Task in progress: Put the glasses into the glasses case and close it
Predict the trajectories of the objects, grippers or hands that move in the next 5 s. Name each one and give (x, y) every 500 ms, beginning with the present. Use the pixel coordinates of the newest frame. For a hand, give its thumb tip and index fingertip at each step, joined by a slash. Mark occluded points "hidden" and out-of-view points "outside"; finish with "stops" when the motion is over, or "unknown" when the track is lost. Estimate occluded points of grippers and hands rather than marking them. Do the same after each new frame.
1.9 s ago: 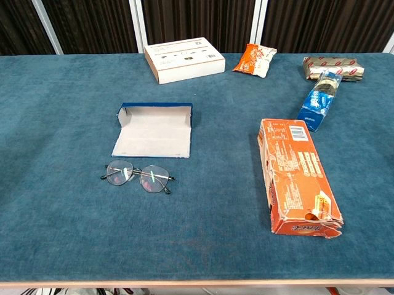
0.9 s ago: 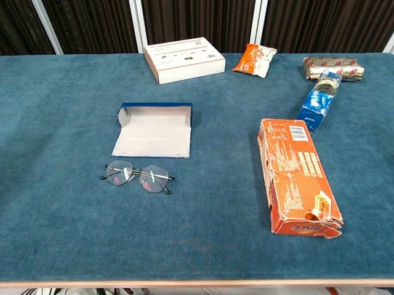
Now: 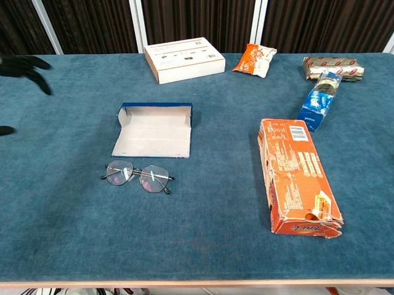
wire-frame glasses: (138, 176) (138, 176) (138, 176) (138, 176) (138, 176) (138, 175) (137, 166) (145, 142) (145, 127) (147, 118) (148, 117)
left robot hand: (14, 130)/(50, 94) (117, 161)/(139, 140) (131, 169)/(143, 155) (137, 170)/(142, 162) (138, 172)/(141, 167) (139, 171)/(140, 167) (137, 162)/(138, 158) (143, 140)/(145, 136) (142, 128)/(145, 123) (142, 120)/(145, 115) (144, 120)/(147, 114)

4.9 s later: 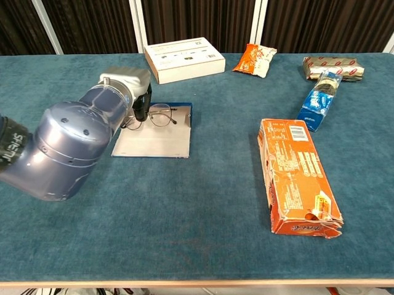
left robot hand: (143, 119)/(147, 114) (148, 121)/(150, 115) (155, 123)/(155, 114) (155, 124)/(163, 96) (137, 135)/(137, 119) (128, 142)/(118, 141) (133, 143)/(124, 141) (139, 145)/(131, 142) (142, 145)/(134, 142) (143, 141)/(135, 137) (146, 140)/(138, 136)

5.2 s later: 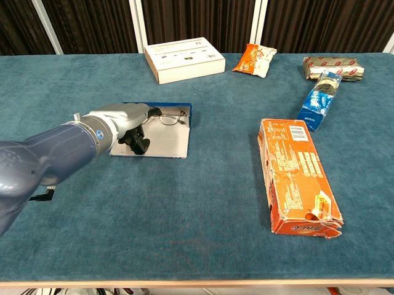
wire-frame glasses: (155, 116) (155, 116) (155, 116) (155, 116) (155, 116) (155, 116) (156, 114) (156, 114) (156, 114) (158, 111) (159, 108)
blue glasses case: (153, 130) (153, 130) (153, 130) (153, 130) (153, 130) (153, 130) (153, 129) (153, 129) (154, 128) (155, 123) (157, 115)
left robot hand: (148, 141)/(140, 137) (130, 147)/(122, 141) (120, 160)/(127, 114) (136, 168)/(155, 120) (140, 163)/(153, 117) (142, 161)/(151, 116) (143, 158)/(156, 124) (143, 157)/(156, 124) (144, 155)/(156, 120) (145, 148)/(156, 118) (144, 135)/(153, 109)

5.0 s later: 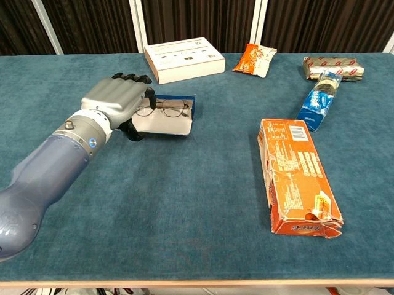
wire-frame glasses: (159, 108) (160, 106) (160, 106) (161, 106) (160, 106) (156, 111) (142, 122) (130, 131) (136, 129) (149, 126) (151, 125)
blue glasses case: (157, 115) (158, 112) (158, 111) (159, 112) (158, 112) (154, 115) (138, 127) (126, 136) (132, 133) (146, 128) (149, 126)
left robot hand: (144, 135)/(153, 109) (145, 123)/(151, 104) (148, 120)/(151, 108) (139, 123)/(141, 116) (137, 122)/(137, 118) (129, 124)/(130, 119) (110, 135)/(111, 130) (97, 141)/(99, 134) (108, 131)/(110, 124) (121, 121)/(124, 114) (126, 115)/(128, 108)

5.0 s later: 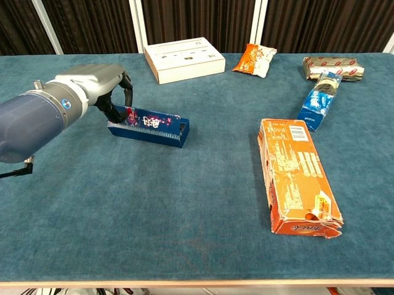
left robot hand: (126, 115)/(128, 108) (133, 111)/(134, 104) (137, 108)/(139, 101) (139, 108)/(142, 99) (139, 110)/(145, 90) (136, 119)/(149, 77) (138, 126)/(155, 93) (141, 135)/(159, 108) (143, 133)/(156, 112) (139, 132)/(154, 104) (126, 128)/(150, 80)

